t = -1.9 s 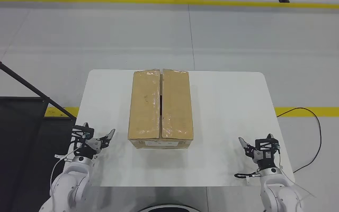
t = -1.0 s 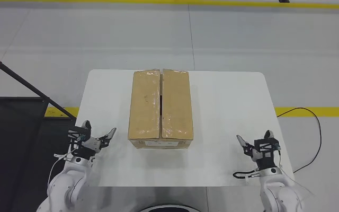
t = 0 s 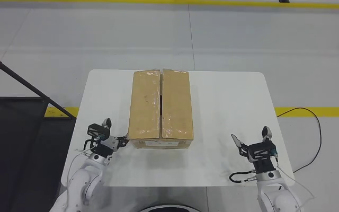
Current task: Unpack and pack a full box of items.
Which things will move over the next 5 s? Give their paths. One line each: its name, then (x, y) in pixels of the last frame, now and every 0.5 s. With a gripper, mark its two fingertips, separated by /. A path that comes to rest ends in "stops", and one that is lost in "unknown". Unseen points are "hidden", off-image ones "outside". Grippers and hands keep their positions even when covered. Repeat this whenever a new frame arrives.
brown cardboard box: (161, 109) (167, 109) (171, 110) (174, 110) (176, 110) (176, 110) (177, 111) (179, 112) (181, 113) (183, 115) (185, 118)
robot's left gripper: (105, 118)/(135, 129) (117, 120)/(146, 132) (129, 122)/(157, 139) (146, 125)/(172, 148) (141, 125)/(167, 148) (90, 108)/(118, 121) (95, 83)/(123, 94) (115, 77)/(140, 93) (122, 82)/(144, 101) (123, 89)/(145, 110) (125, 97)/(147, 121)
robot's right gripper: (229, 135)/(267, 127) (229, 135)/(267, 127) (229, 135)/(267, 127) (229, 135)/(267, 127) (229, 135)/(267, 127) (229, 135)/(267, 127) (229, 135)/(267, 127) (229, 135)/(267, 127) (229, 135)/(267, 127) (229, 135)/(267, 127) (242, 131)/(282, 127)

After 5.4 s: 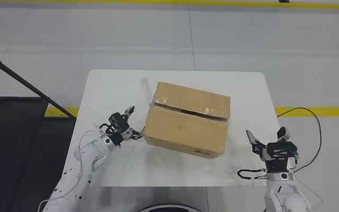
robot's left gripper: (130, 104)/(152, 129) (136, 112)/(157, 138) (120, 101)/(145, 121) (120, 96)/(145, 115) (125, 89)/(149, 107) (126, 80)/(152, 96) (102, 89)/(135, 99) (92, 108)/(125, 114) (101, 111)/(132, 120) (109, 123)/(139, 138) (94, 130)/(129, 148)
robot's right gripper: (244, 131)/(284, 128) (244, 131)/(284, 128) (244, 131)/(284, 128) (244, 131)/(285, 128) (244, 131)/(284, 128) (244, 131)/(285, 128) (244, 131)/(284, 128) (244, 131)/(284, 128) (244, 131)/(284, 128) (244, 130)/(285, 126) (233, 130)/(267, 115)

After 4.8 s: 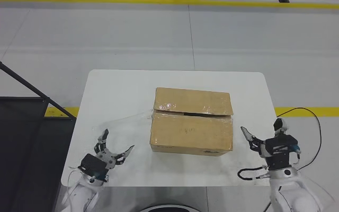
robot's left gripper: (101, 129)/(134, 147) (91, 129)/(127, 147) (88, 124)/(124, 141) (84, 121)/(117, 138) (89, 120)/(120, 139) (101, 119)/(132, 141) (125, 126)/(151, 155) (131, 131)/(155, 161) stops
robot's right gripper: (239, 128)/(280, 119) (233, 131)/(265, 114) (234, 128)/(259, 113) (236, 125)/(239, 119) (236, 125)/(230, 121) (256, 145)/(229, 133) (223, 177)/(217, 156) (253, 154)/(227, 138) (242, 135)/(222, 133) (228, 106)/(219, 123) (235, 79)/(221, 97)

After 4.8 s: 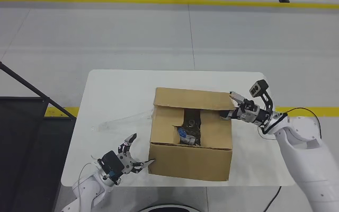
robot's left gripper: (131, 131)/(155, 161) (131, 131)/(155, 161) (131, 131)/(155, 161) (132, 131)/(156, 161) (110, 124)/(139, 146) (96, 122)/(126, 139) (97, 125)/(126, 144) (88, 128)/(118, 145) (82, 127)/(112, 139) (78, 128)/(109, 136) (68, 125)/(102, 135)
robot's right gripper: (231, 92)/(219, 110) (236, 60)/(222, 80) (222, 57)/(218, 79) (223, 57)/(215, 80) (202, 91)/(198, 110) (182, 101)/(186, 116) (175, 94)/(175, 109) (152, 91)/(156, 104) (135, 92)/(144, 104) (127, 97)/(140, 108) (129, 99)/(140, 107)

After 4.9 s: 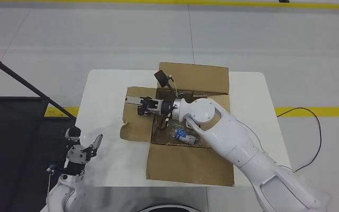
robot's left gripper: (70, 127)/(102, 136) (69, 111)/(108, 131) (133, 96)/(168, 127) (162, 97)/(191, 128) (179, 99)/(207, 126) (193, 104)/(222, 123) (191, 105)/(220, 121) (190, 114)/(214, 118) (196, 118)/(220, 120) (201, 118)/(222, 118) (209, 110)/(234, 115)
robot's right gripper: (127, 99)/(140, 108) (161, 109)/(163, 107) (242, 131)/(226, 116) (276, 132)/(251, 118) (277, 132)/(251, 118) (277, 132)/(251, 118) (277, 132)/(251, 118) (276, 132)/(251, 118) (277, 132)/(251, 118) (276, 132)/(251, 118) (292, 130)/(263, 116)

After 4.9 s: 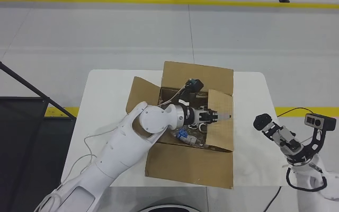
brown cardboard box: (193, 122) (193, 122) (194, 122) (194, 122) (194, 122) (194, 122) (194, 122) (194, 122) (193, 122) (189, 121) (182, 119)
clear plastic bottle with blue label: (190, 137) (190, 137) (190, 137) (190, 137) (190, 137) (190, 137) (190, 137) (190, 137) (189, 137) (185, 136) (180, 134)
round metal flange: (193, 124) hidden hidden hidden (193, 124) (193, 124) (193, 124) (193, 124) (193, 124) (188, 123) (182, 121)
white ring: (204, 128) (204, 128) hidden hidden (204, 128) (204, 128) (204, 128) (204, 128) (203, 127) (199, 126) (193, 124)
robot's left gripper: (207, 112)/(231, 116) (224, 108)/(252, 114) (237, 113)/(266, 121) (241, 115)/(270, 123) (234, 96)/(263, 106) (178, 97)/(193, 115) (130, 108)/(126, 129) (102, 109)/(86, 132) (101, 109)/(83, 131) (101, 110)/(83, 131) (103, 112)/(85, 134)
robot's right gripper: (283, 129)/(256, 117) (330, 137)/(295, 123) outside/(310, 134) outside/(310, 134) (336, 144)/(302, 132) (329, 144)/(297, 132) (316, 119)/(291, 121) (271, 124)/(268, 129) (257, 120)/(257, 122) (248, 115)/(248, 115) (241, 109)/(241, 110)

